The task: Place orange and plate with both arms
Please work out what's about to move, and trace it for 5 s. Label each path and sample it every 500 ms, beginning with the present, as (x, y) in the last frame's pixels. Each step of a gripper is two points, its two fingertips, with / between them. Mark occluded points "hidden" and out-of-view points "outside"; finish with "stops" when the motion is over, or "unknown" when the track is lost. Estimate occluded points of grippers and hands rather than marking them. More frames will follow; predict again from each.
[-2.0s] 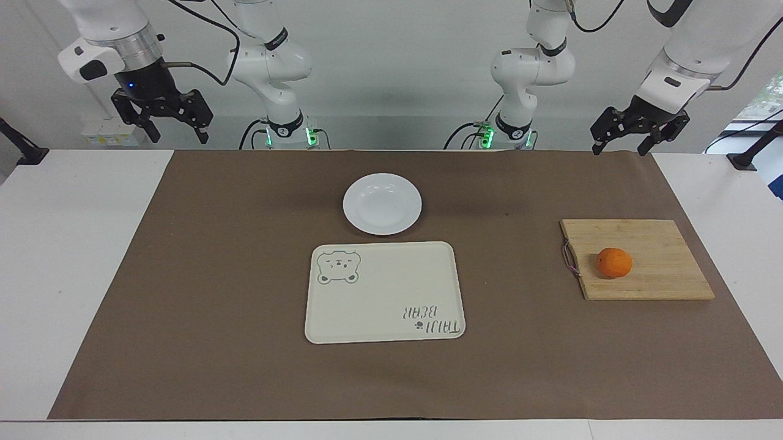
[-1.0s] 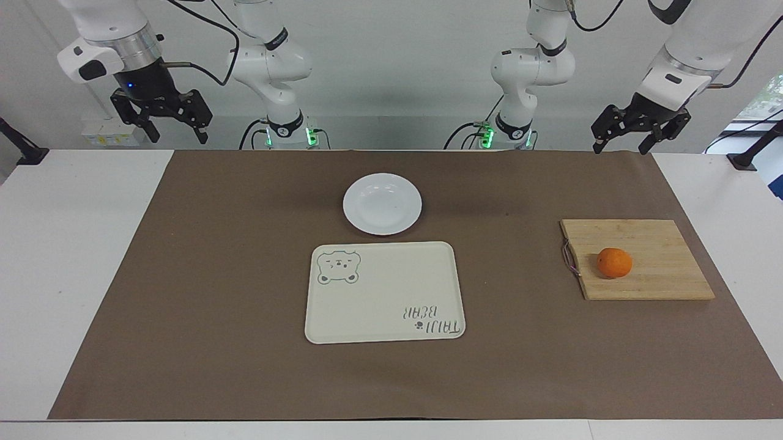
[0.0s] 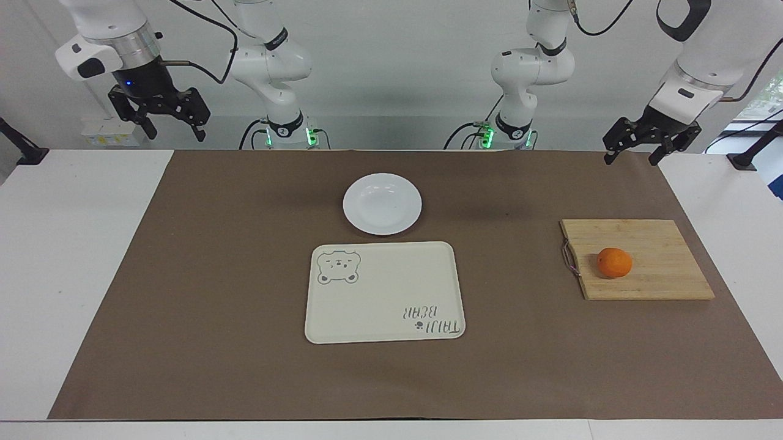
orange: (614, 263) (614, 263) (614, 263) (614, 263) (614, 263) (615, 263) (618, 262) (628, 255) (631, 228) (589, 216) (513, 202)
robot's left gripper: (609, 161)/(651, 162) (625, 185)/(665, 186) (620, 206)/(660, 208) (622, 227)/(660, 229) (612, 256)/(648, 258) (601, 267)/(635, 268) (600, 267)/(626, 267) (613, 259)/(641, 260) (620, 229)/(650, 229) (571, 219)/(601, 218) (493, 206)/(523, 204)

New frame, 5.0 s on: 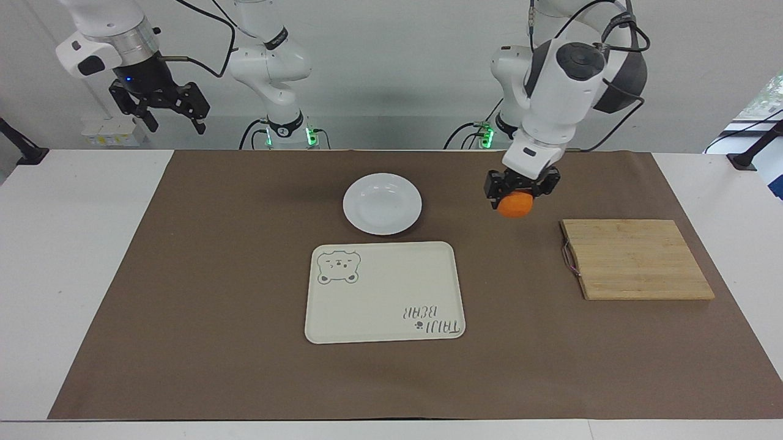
orange: (515, 203) (451, 186) (402, 190) (381, 197) (377, 198) (372, 195) stops
robot's left gripper: (495, 207)/(525, 205) (433, 190)/(461, 189) (382, 194)/(408, 195) (363, 201)/(387, 201) (374, 202)/(405, 200) (429, 211)/(464, 209) (490, 222)/(527, 220) (554, 215)/(592, 216) (593, 185)/(634, 186) (610, 162)/(652, 162) (609, 162)/(652, 162)
robot's right gripper: (156, 128)/(200, 131) (155, 129)/(200, 131) (153, 131)/(198, 134) (148, 134)/(194, 137) (162, 150)/(206, 152) (235, 189)/(266, 184) (286, 209)/(306, 204) (308, 209)/(324, 200) (335, 206)/(349, 196) (338, 204)/(351, 194) (350, 203)/(361, 194)

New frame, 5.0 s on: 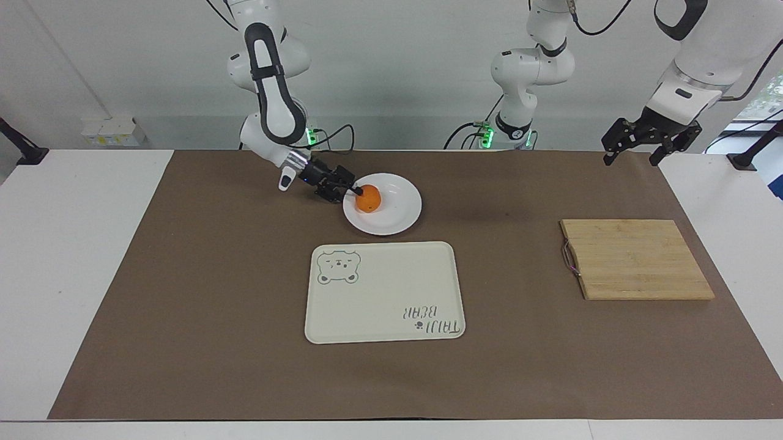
orange: (368, 198) (391, 206) (403, 214) (407, 220) (410, 229) (397, 234) (379, 287) (388, 290) (400, 277) stops
white plate: (382, 203) (391, 205) (393, 207) (396, 210) (397, 219) (389, 232) (375, 272) (378, 277) (383, 273) stops
robot's right gripper: (349, 203)/(361, 194) (356, 202)/(356, 201) (357, 202)/(357, 202) (359, 205)/(360, 204) (359, 209)/(360, 209) (349, 221)/(350, 221) (332, 259)/(332, 259) (337, 269)/(337, 268) (340, 265)/(341, 265) (339, 263)/(343, 260) (301, 259)/(319, 245)

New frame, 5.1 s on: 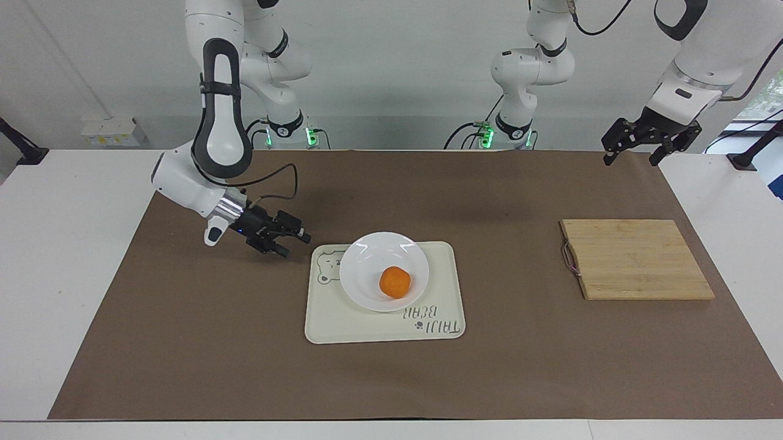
robot's right gripper: (287, 254)/(308, 241) (238, 230)/(269, 223) (208, 189)/(246, 184) (187, 156)/(230, 151) (174, 143)/(220, 140) (169, 137)/(215, 135) stops

